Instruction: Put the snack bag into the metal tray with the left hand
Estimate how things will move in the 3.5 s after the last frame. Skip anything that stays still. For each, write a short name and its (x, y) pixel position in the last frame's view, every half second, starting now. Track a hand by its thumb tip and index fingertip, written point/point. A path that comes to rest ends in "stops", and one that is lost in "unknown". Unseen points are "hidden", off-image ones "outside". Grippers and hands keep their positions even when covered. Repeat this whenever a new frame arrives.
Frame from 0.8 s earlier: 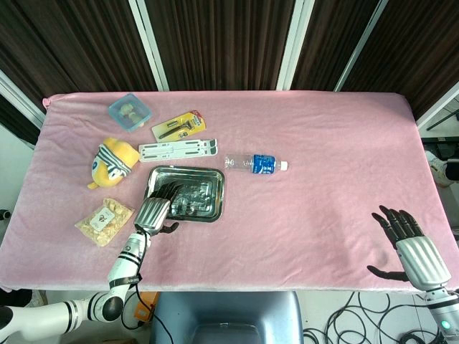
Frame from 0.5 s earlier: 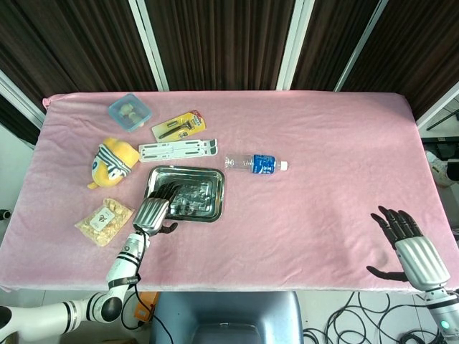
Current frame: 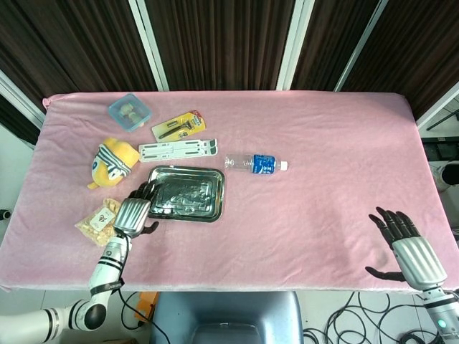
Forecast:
clear snack bag: (105, 221) (105, 221) (103, 221) (100, 221) (136, 199) (173, 201) (202, 203) (202, 203)
left robot hand: (158, 222)/(161, 184) (131, 229)/(132, 191) (118, 229)/(117, 195) (110, 215)/(110, 203) (145, 188)/(146, 176) (168, 193)/(170, 166) (174, 201)/(178, 163) (127, 219)/(131, 181)

